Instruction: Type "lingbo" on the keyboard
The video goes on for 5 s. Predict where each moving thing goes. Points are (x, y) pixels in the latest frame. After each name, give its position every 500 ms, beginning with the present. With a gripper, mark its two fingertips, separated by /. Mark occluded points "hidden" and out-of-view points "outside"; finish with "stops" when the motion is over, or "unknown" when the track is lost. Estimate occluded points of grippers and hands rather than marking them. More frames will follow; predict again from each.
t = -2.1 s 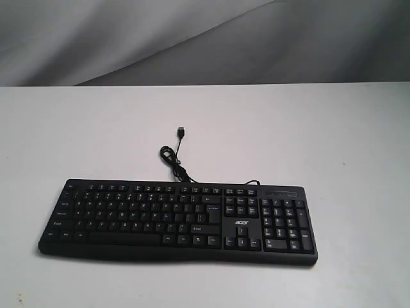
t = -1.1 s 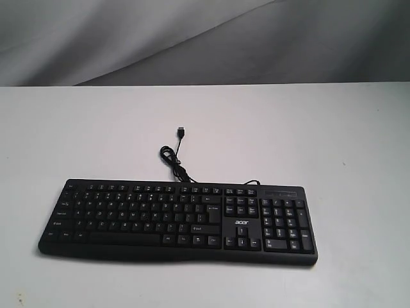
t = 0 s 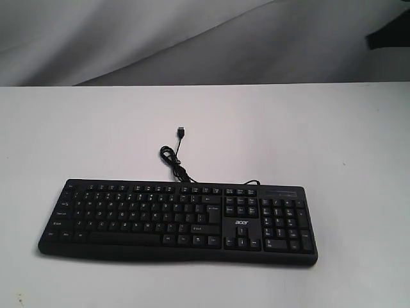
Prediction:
robot's right gripper: outside (166, 174)/(166, 174) (156, 198)/(156, 198) (161, 209)/(161, 209) (163, 217)/(163, 217) (163, 218)/(163, 218) (156, 203)/(156, 203) (147, 200)/(147, 200) (149, 204)/(149, 204) (150, 206)/(150, 206) (134, 215)/(134, 215)

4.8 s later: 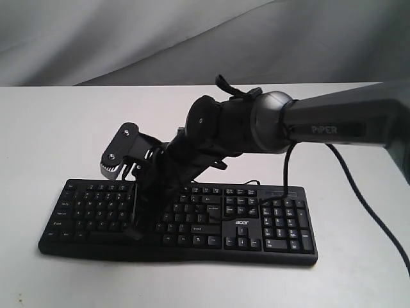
robot's right gripper: (134, 206)/(134, 206) (132, 221)/(132, 221) (132, 224)/(132, 224) (132, 224)/(132, 224) (129, 216)/(129, 216) (110, 208)/(110, 208) (114, 212)/(114, 212) (117, 216)/(117, 216) (115, 211)/(115, 211) (116, 221)/(116, 221) (119, 228)/(119, 228)

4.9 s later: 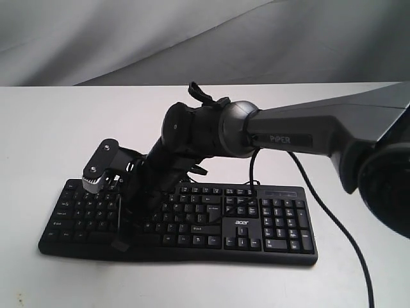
robot's right gripper: (118, 226)/(118, 226) (137, 197)/(137, 197) (162, 206)/(162, 206) (160, 203)/(160, 203) (160, 203)/(160, 203) (158, 188)/(158, 188) (197, 24)/(197, 24) outside outside outside outside

